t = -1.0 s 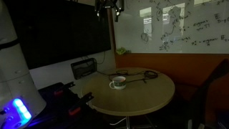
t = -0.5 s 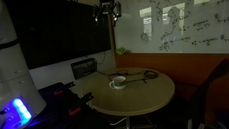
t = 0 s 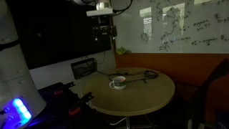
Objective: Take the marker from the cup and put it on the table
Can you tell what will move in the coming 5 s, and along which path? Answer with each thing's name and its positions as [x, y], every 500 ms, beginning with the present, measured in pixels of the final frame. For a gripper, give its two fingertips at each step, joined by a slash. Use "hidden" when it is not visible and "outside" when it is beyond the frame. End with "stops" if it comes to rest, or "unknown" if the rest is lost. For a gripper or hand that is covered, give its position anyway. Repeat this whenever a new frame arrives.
gripper: [113, 43]/[100, 44] [112, 56]/[99, 57] [115, 61]/[106, 63] [115, 61]/[106, 64] [114, 64]/[105, 67] [117, 71]/[111, 74] [120, 74]/[116, 77] [121, 77]/[117, 80] [122, 79]/[119, 82] [123, 81]/[122, 82] [124, 79]/[124, 80]

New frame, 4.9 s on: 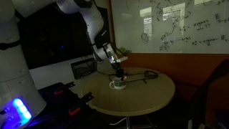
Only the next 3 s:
orange marker: [122, 81] [122, 76] [111, 71] [101, 76] [100, 80] [103, 85] [102, 86]
gripper: [124, 80]/[123, 80] [124, 75]/[123, 75] [113, 70]/[112, 71] [103, 75]/[101, 75] [102, 79]/[101, 80] [104, 78]/[101, 80] [107, 73]/[102, 76]

